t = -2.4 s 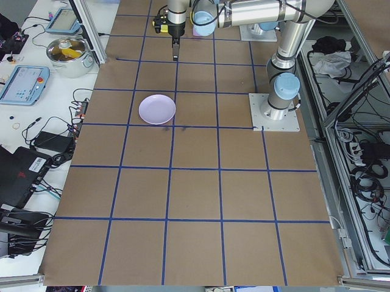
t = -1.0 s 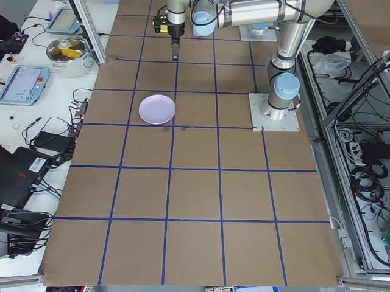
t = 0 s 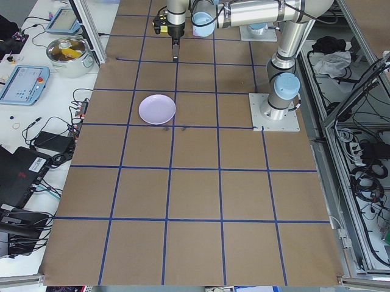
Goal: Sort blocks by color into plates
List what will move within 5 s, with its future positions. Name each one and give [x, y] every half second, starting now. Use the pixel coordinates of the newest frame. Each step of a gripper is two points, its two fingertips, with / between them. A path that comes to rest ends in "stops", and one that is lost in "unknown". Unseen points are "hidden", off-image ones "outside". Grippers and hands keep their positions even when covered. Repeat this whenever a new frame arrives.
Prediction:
yellow block: [195, 17] [195, 17] [195, 17] [190, 12] [183, 10] [175, 12] [166, 15] [165, 17] stops
right gripper: [193, 18]/[193, 15] [193, 18]/[193, 15] [193, 18]/[193, 16] [188, 13]/[188, 11] [182, 11]/[181, 8] [173, 13]/[172, 11] [165, 16]/[163, 13] [171, 15]/[171, 12] [179, 14]/[179, 10] [187, 23]/[187, 19] [192, 29]/[192, 25]

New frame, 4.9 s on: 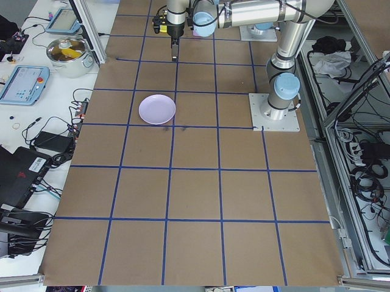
purple block: [198, 30] [194, 29] [190, 27] [186, 30] [182, 42] [183, 52] [186, 62] [189, 71] stops
left gripper: [174, 61]/[174, 58] [174, 62]/[174, 58] [174, 62]/[174, 58] [175, 62]/[175, 58] [175, 61]/[175, 57] [175, 62]/[175, 58] [175, 62]/[175, 59] [174, 63]/[174, 60] [175, 64]/[176, 60] [178, 65]/[178, 61] [182, 68]/[182, 64]
right gripper: [193, 29]/[193, 26] [190, 28]/[190, 25] [188, 27]/[188, 24] [184, 30]/[184, 27] [180, 43]/[179, 40] [181, 51]/[180, 47] [183, 57]/[181, 53] [184, 64]/[183, 59] [181, 40]/[181, 36] [180, 28]/[180, 24] [180, 28]/[180, 24]

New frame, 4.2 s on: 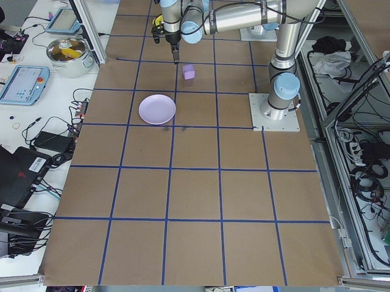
purple block: [189, 72] [189, 72] [189, 72] [189, 72] [189, 72] [185, 71] [176, 68] [164, 83] [155, 99] [153, 106] [151, 111]
left gripper: [176, 64]/[177, 60] [180, 67]/[180, 63] [184, 69]/[184, 65] [187, 72]/[187, 68] [187, 74]/[187, 70] [183, 74]/[183, 71] [174, 71]/[174, 68] [162, 87]/[161, 84] [153, 101]/[151, 98] [151, 103]/[149, 99] [152, 98]/[149, 94]

